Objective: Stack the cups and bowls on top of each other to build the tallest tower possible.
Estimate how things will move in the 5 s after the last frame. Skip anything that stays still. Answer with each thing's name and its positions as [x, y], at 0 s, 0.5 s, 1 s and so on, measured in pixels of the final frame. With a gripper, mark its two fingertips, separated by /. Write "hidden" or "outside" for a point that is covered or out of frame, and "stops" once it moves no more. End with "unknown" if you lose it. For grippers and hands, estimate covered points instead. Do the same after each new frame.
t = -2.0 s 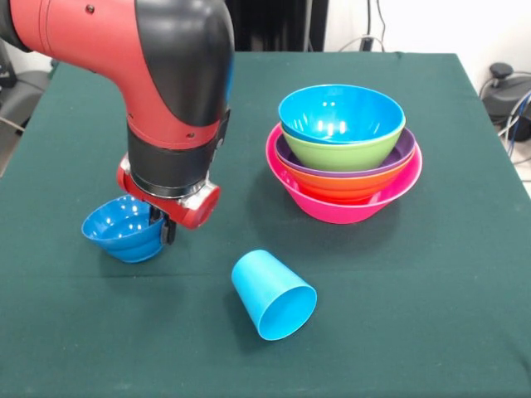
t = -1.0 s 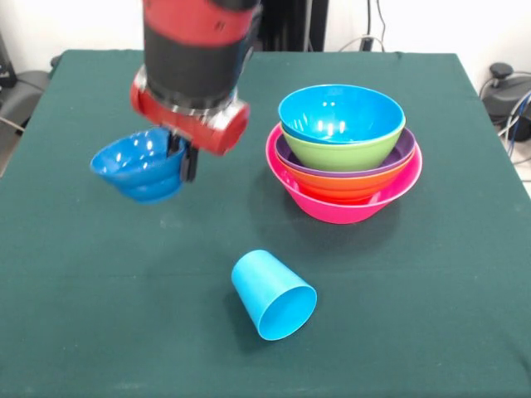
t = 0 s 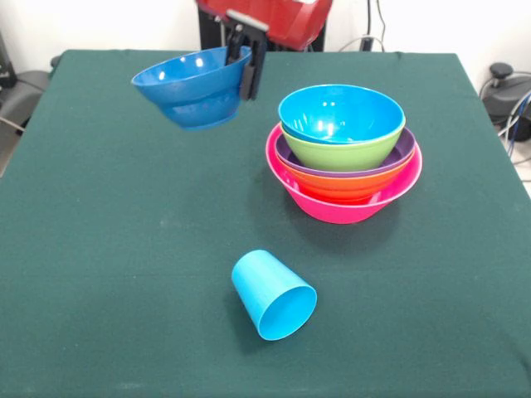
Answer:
small dark blue bowl: [195, 87] [235, 62] [257, 61] [274, 61] [289, 55] [306, 51] [311, 52] [307, 56] [322, 66] [334, 79] [330, 87]
gripper: [240, 96]/[240, 96] [280, 72]/[280, 72] [303, 70]/[303, 70] [319, 70]/[319, 70] [332, 69]/[332, 69] [349, 62]/[349, 62] [354, 63]/[354, 63] [349, 66]/[349, 66] [364, 77]/[364, 77] [373, 89]/[373, 89] [368, 100]/[368, 100]

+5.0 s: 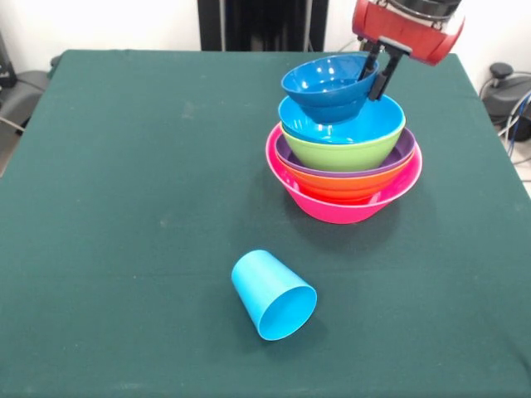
small dark blue bowl: [330, 87] [325, 104] [325, 104] [337, 98] [335, 119] [334, 124] stops
gripper: [368, 100]/[368, 100] [362, 115]/[362, 115] [362, 114]/[362, 114] [375, 104]/[375, 104] [393, 109]/[363, 95] [394, 107]/[364, 93] [370, 94]/[338, 78] [348, 94]/[314, 77] [357, 116]/[321, 99] [362, 152]/[324, 134] [346, 206]/[309, 188]

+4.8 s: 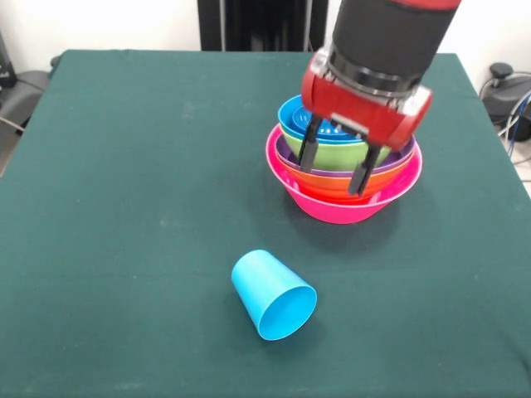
gripper: [352, 185]/[314, 166] [362, 235]/[324, 217] [409, 272]/[367, 253] [441, 294]/[397, 270] [451, 279]/[410, 249] [454, 244]/[414, 210] [453, 228]/[413, 193] [427, 235]/[391, 200] [402, 241]/[368, 205] [334, 280]/[306, 244] [281, 312]/[260, 276]

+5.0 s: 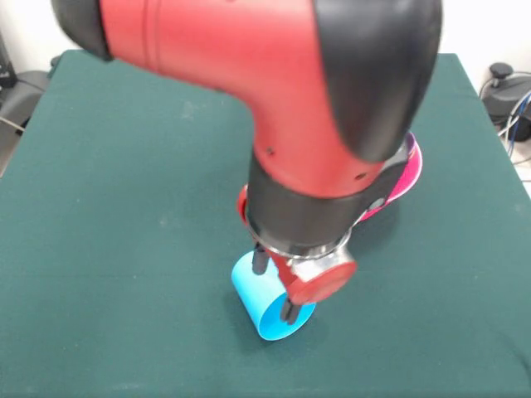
gripper: [278, 315]/[258, 279] [265, 328]/[247, 291] [306, 341]/[284, 302] [315, 356]/[288, 318] [276, 365]/[245, 330] [315, 361]/[281, 327] [372, 341]/[334, 310] [379, 284]/[340, 253] [346, 248]/[307, 213] [324, 248]/[288, 213] [318, 274]/[283, 241]

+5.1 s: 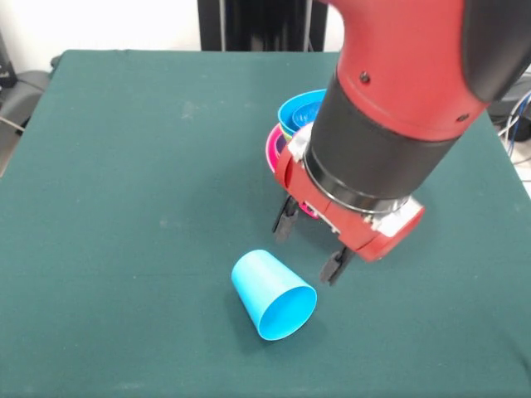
gripper: [318, 276]/[284, 243] [312, 284]/[280, 252] [320, 284]/[287, 253] [322, 286]/[289, 255] [318, 297]/[287, 267] [322, 309]/[290, 279] [308, 283]/[277, 253] [290, 257]/[261, 226] [284, 277]/[256, 247] [276, 283]/[251, 255] [268, 282]/[244, 255]

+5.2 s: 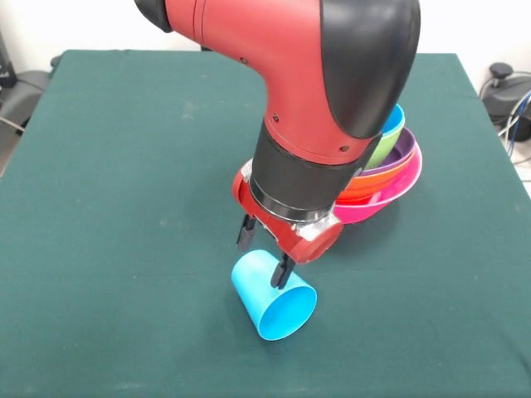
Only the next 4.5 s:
light blue cup: [273, 294] [273, 294] [273, 294] [273, 294] [274, 294] [279, 294] [289, 282] [288, 280] [284, 281] [283, 281]
gripper: [269, 283]/[245, 255] [275, 290]/[250, 263] [289, 291]/[262, 264] [298, 292]/[271, 265] [303, 291]/[276, 265] [326, 310]/[297, 284] [393, 359]/[357, 334] outside/[413, 374] outside outside

